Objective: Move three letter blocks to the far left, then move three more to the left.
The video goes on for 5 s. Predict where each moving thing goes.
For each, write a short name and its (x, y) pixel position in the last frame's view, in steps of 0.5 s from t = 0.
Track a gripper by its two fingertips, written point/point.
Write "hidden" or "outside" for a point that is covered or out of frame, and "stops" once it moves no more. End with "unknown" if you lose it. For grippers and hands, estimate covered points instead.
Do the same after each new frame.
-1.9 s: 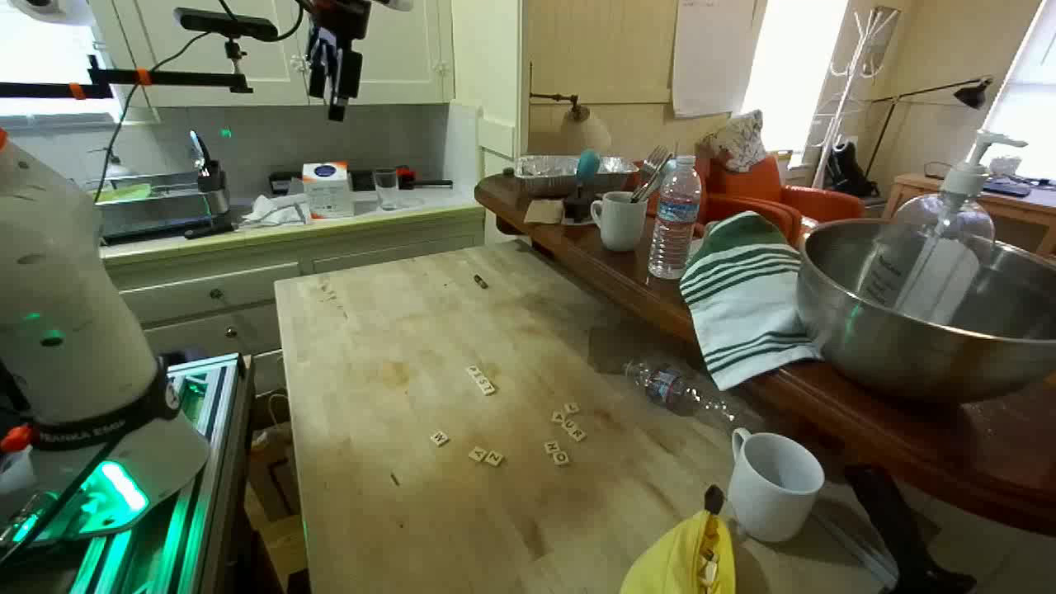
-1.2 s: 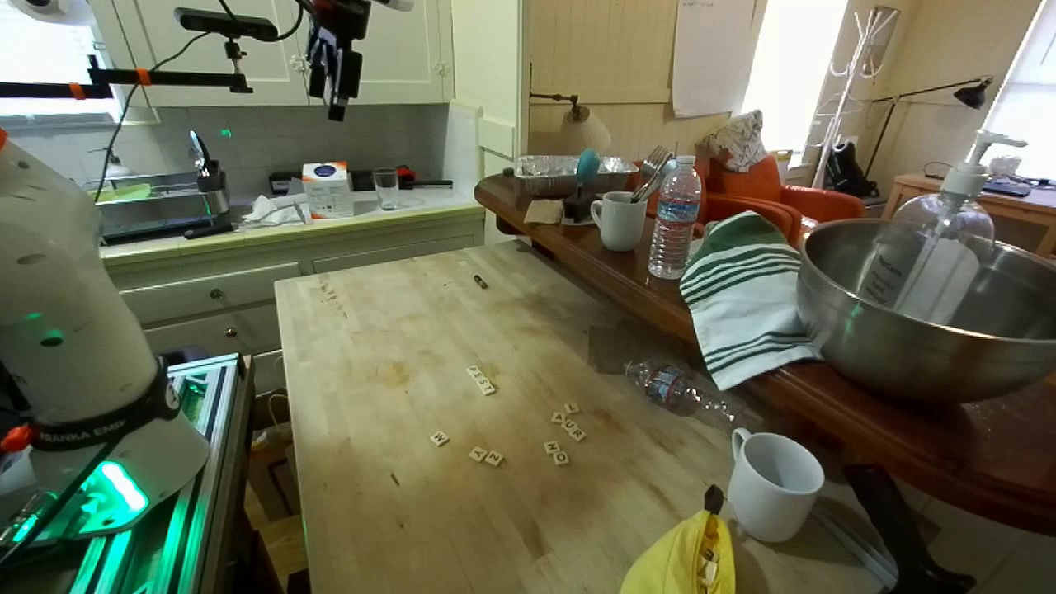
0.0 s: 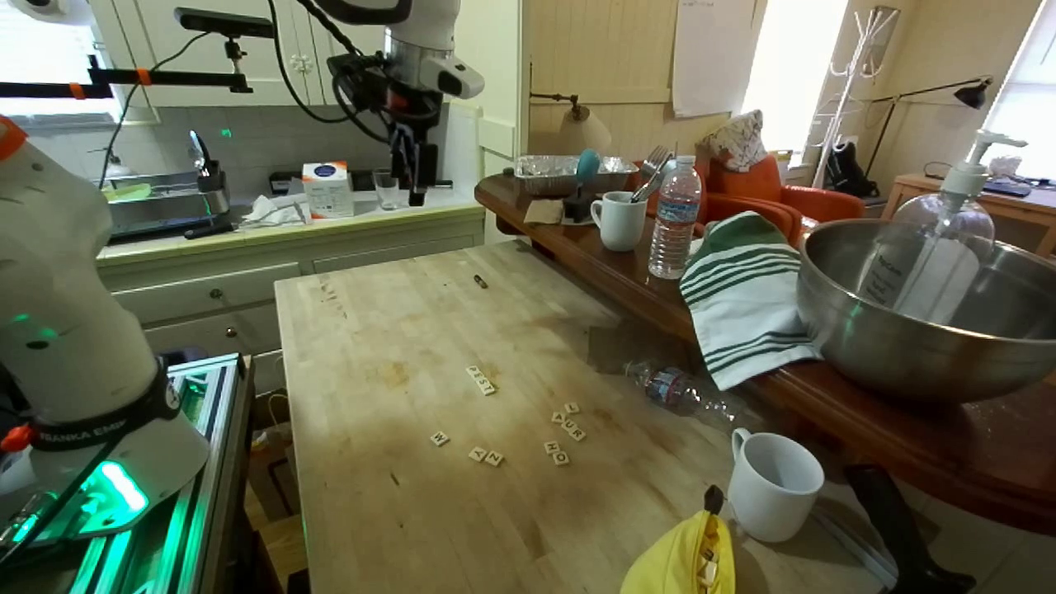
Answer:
gripper: (417, 206)/(399, 180) (419, 217)/(402, 190) (420, 217)/(403, 190) (435, 239)/(420, 211) (462, 281)/(444, 252) (463, 317)/(442, 287) (458, 342)/(446, 325) (463, 360)/(452, 347) (474, 376)/(451, 348) (469, 378)/(458, 364) (472, 371)/(471, 371)

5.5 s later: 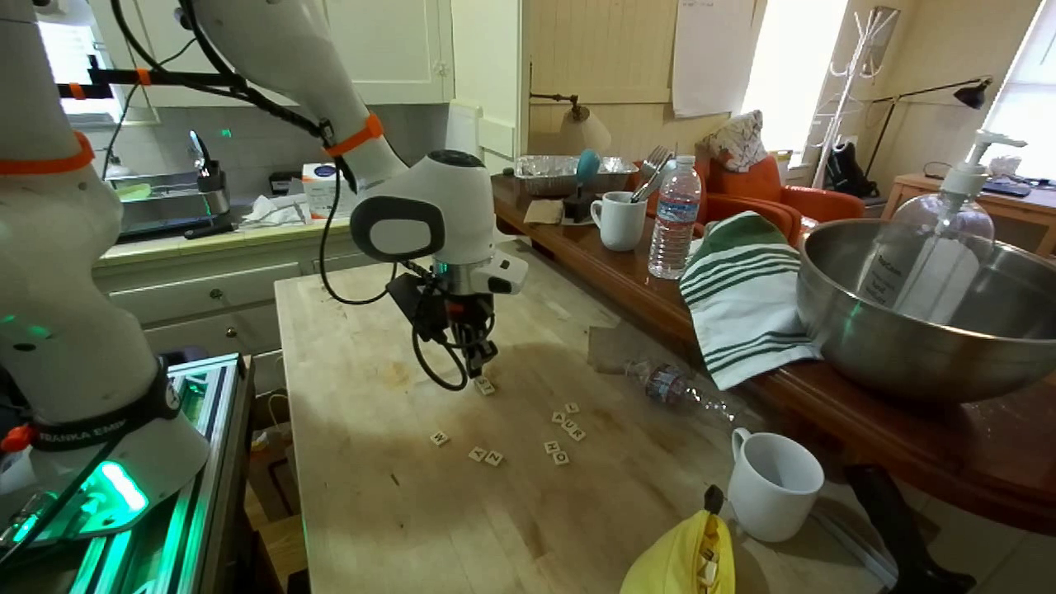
cream letter tile: hidden hidden hidden (474, 371) hidden hidden hidden hidden (436, 333) stops
cream letter tile: (480, 380) (480, 380) hidden hidden hidden hidden hidden hidden hidden (442, 342) (442, 342)
gripper: (475, 375)/(474, 375) (479, 378)/(479, 377) (480, 380)/(480, 380) (484, 376)/(483, 376) (476, 371)/(476, 371) (467, 366)/(467, 366) (461, 358)/(461, 357) (452, 348)/(452, 348) (442, 341)/(442, 340) (447, 332)/(447, 332) (480, 308)/(480, 308)

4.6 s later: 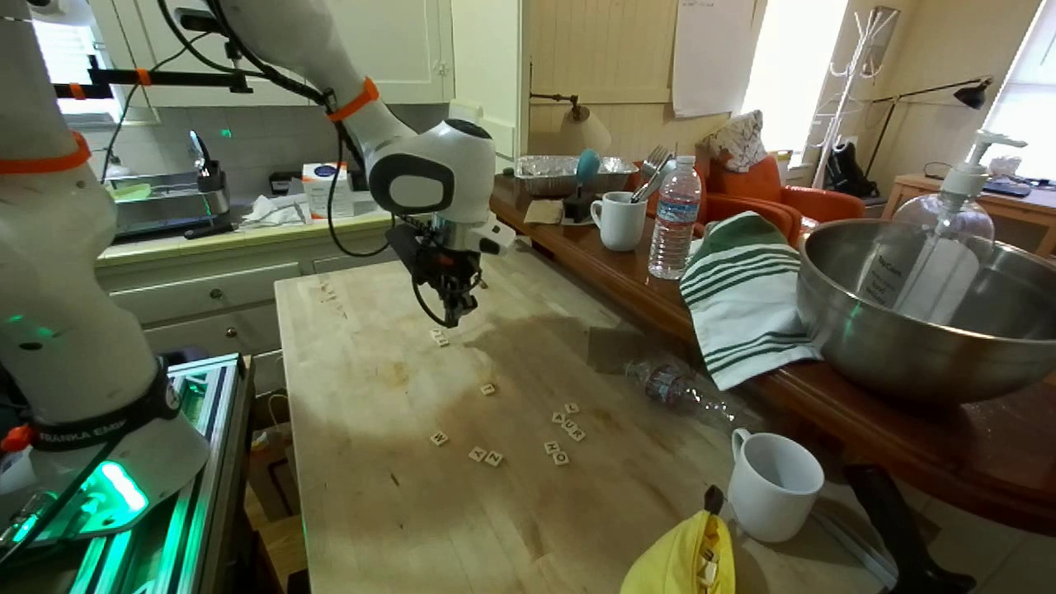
gripper: (452, 326)/(452, 326) (488, 308)/(488, 308) (517, 339)/(517, 338) (524, 353)/(523, 353) (539, 355)/(539, 355) (542, 380)/(541, 380) (552, 395)/(552, 395) (554, 412)/(553, 411) (558, 417)/(558, 416) (557, 417)/(557, 416) (552, 406)/(552, 406)

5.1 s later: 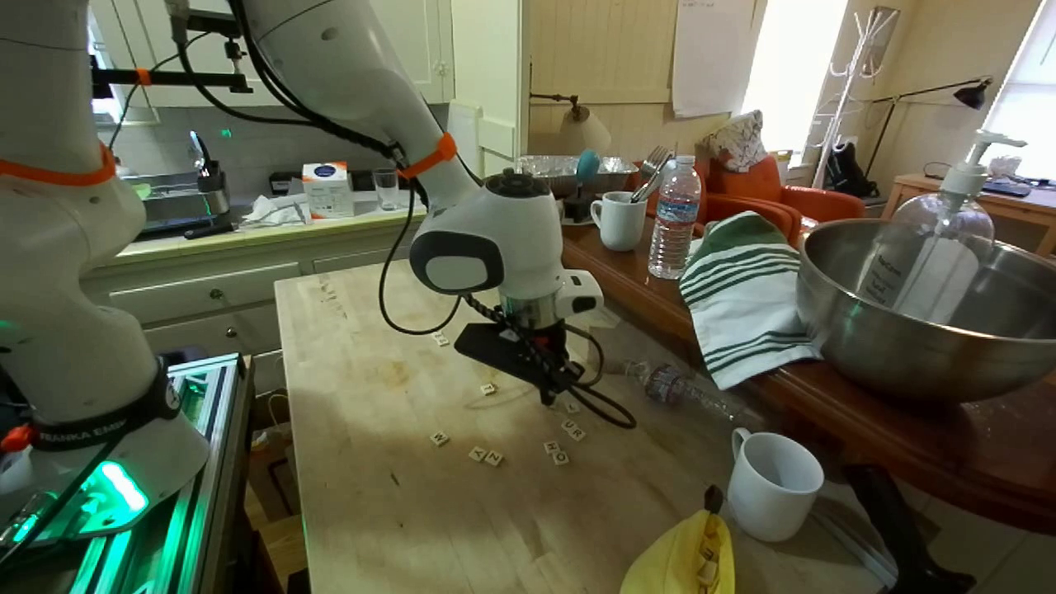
cream letter tile: (549, 404) (530, 388) (503, 376) (480, 371) stops
gripper: (549, 402)/(548, 402) (531, 387)/(530, 387) (504, 375)/(503, 375) (477, 369)/(477, 369) (475, 371)/(475, 371) (477, 374)/(477, 373) (497, 348)/(496, 348) (537, 345)/(537, 344) (566, 374)/(566, 374) (574, 416)/(574, 416) (586, 432)/(586, 431)

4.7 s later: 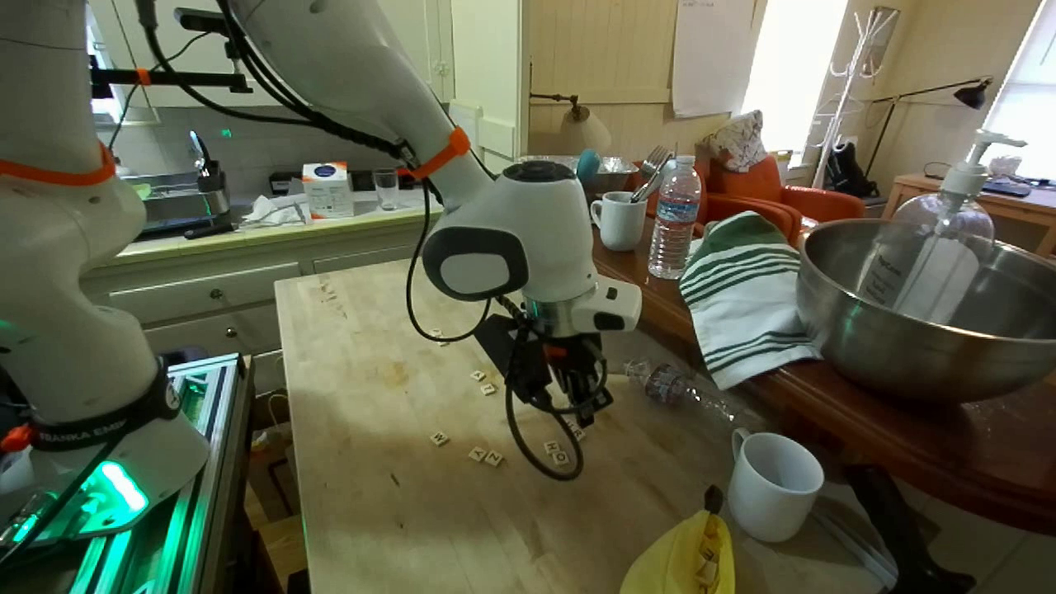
cream letter tile: (578, 434) (578, 434) (575, 433) (553, 428) (531, 423) (508, 416) (485, 408) (468, 401) (465, 396) (469, 394) (481, 392)
gripper: (585, 424)/(585, 424) (585, 434)/(584, 434) (584, 435)/(583, 434) (567, 434)/(566, 434) (534, 428)/(534, 427) (511, 414)/(511, 414) (489, 405)/(488, 405) (472, 399)/(472, 399) (469, 393)/(468, 393) (470, 388)/(470, 388) (481, 385)/(481, 385)

